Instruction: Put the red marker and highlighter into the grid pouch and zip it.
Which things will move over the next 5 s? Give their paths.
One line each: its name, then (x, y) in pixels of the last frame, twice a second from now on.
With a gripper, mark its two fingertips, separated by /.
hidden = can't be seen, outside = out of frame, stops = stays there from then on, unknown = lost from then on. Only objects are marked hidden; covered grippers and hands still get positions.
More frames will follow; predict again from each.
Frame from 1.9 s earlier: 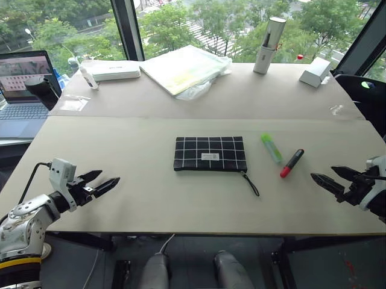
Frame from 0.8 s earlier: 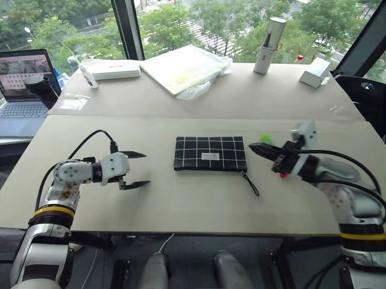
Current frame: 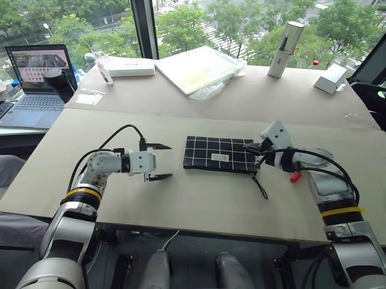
black grid pouch: (219, 155) (218, 156) (218, 156) (218, 156) (219, 156) (219, 156) (205, 144) (198, 135) (195, 133) (196, 132) (199, 131)
left gripper: (172, 148)/(173, 174) (176, 149)/(176, 175) (183, 145)/(180, 170) (192, 143)/(189, 167) (197, 153)/(195, 165) (197, 160)/(196, 163) (184, 149)/(183, 152) (177, 143)/(178, 145) (176, 143)/(177, 145) (177, 141)/(178, 144) (178, 140)/(179, 142)
right gripper: (244, 145)/(242, 147) (246, 163)/(244, 164) (246, 164)/(244, 165) (246, 163)/(244, 165) (246, 164)/(245, 166) (246, 158)/(243, 161) (254, 139)/(247, 146) (240, 144)/(230, 152) (238, 144)/(230, 153) (240, 142)/(232, 150) (242, 140)/(233, 146)

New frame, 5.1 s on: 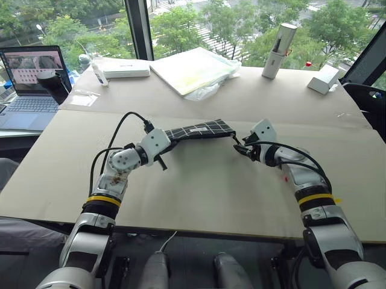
black grid pouch: (199, 131) (199, 130) (198, 131) (200, 130) (199, 129) (208, 130) (212, 131) (212, 131) (211, 130) (209, 130) (206, 132)
red and black marker: (298, 168) hidden (299, 167) (299, 167) (299, 167) (300, 168) (299, 168) (299, 168) (298, 169) (298, 169) (287, 154)
left gripper: (178, 140)/(179, 142) (179, 140)/(180, 142) (179, 140)/(180, 142) (183, 142)/(184, 144) (177, 138)/(179, 141) (185, 140)/(186, 143) (190, 141)/(191, 144) (189, 141)/(191, 144) (188, 141)/(189, 144) (187, 141)/(188, 143) (184, 142)/(185, 145)
right gripper: (242, 139)/(233, 146) (220, 142)/(218, 144) (198, 141)/(195, 145) (196, 141)/(187, 154) (238, 160)/(227, 178) (305, 157)/(284, 156) (318, 159)/(298, 156) (308, 155)/(291, 158) (306, 158)/(292, 161) (303, 161)/(294, 164) (290, 149)/(283, 153)

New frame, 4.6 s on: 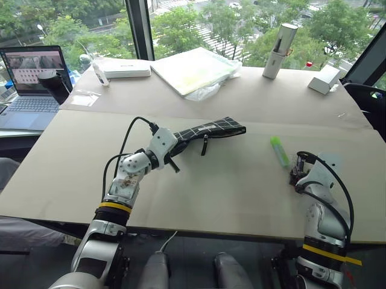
black grid pouch: (209, 130) (205, 133) (202, 135) (203, 137) (204, 138) (205, 139) (206, 140) (209, 142) stops
red and black marker: (299, 169) (284, 150) (268, 131) (239, 138) (225, 141) (211, 143) (206, 143) hidden hidden hidden hidden
green highlighter: (280, 152) (277, 151) (274, 151) (275, 151) (278, 151) (280, 151) hidden (280, 151) (281, 152) (284, 150) (264, 147)
left gripper: (187, 141)/(188, 143) (183, 143)/(184, 145) (179, 144)/(180, 147) (179, 145)/(180, 147) (181, 145)/(183, 147) (182, 145)/(183, 147) (183, 145)/(184, 147) (187, 147)/(188, 149) stops
right gripper: (302, 162)/(295, 165) (287, 146)/(280, 150) (271, 129)/(266, 135) (241, 135)/(237, 142) (226, 137)/(225, 144) (212, 136)/(210, 147) (221, 122)/(212, 142) (280, 115)/(261, 125) (287, 149)/(271, 155) (288, 153)/(279, 153) (269, 148)/(262, 154)

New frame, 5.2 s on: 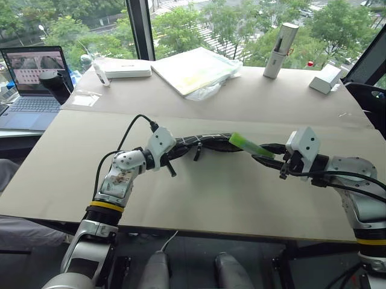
green highlighter: (252, 148) (249, 151) (236, 147) (219, 148) hidden hidden hidden hidden hidden hidden hidden
right gripper: (258, 146)/(252, 156) (255, 148)/(250, 157) (239, 144)/(237, 152) (214, 143)/(212, 152) (207, 144)/(203, 155) (204, 146)/(197, 158) (202, 148)/(192, 161) (202, 149)/(196, 156) (218, 153)/(215, 156) (236, 157)/(229, 164) (256, 163)/(244, 174)

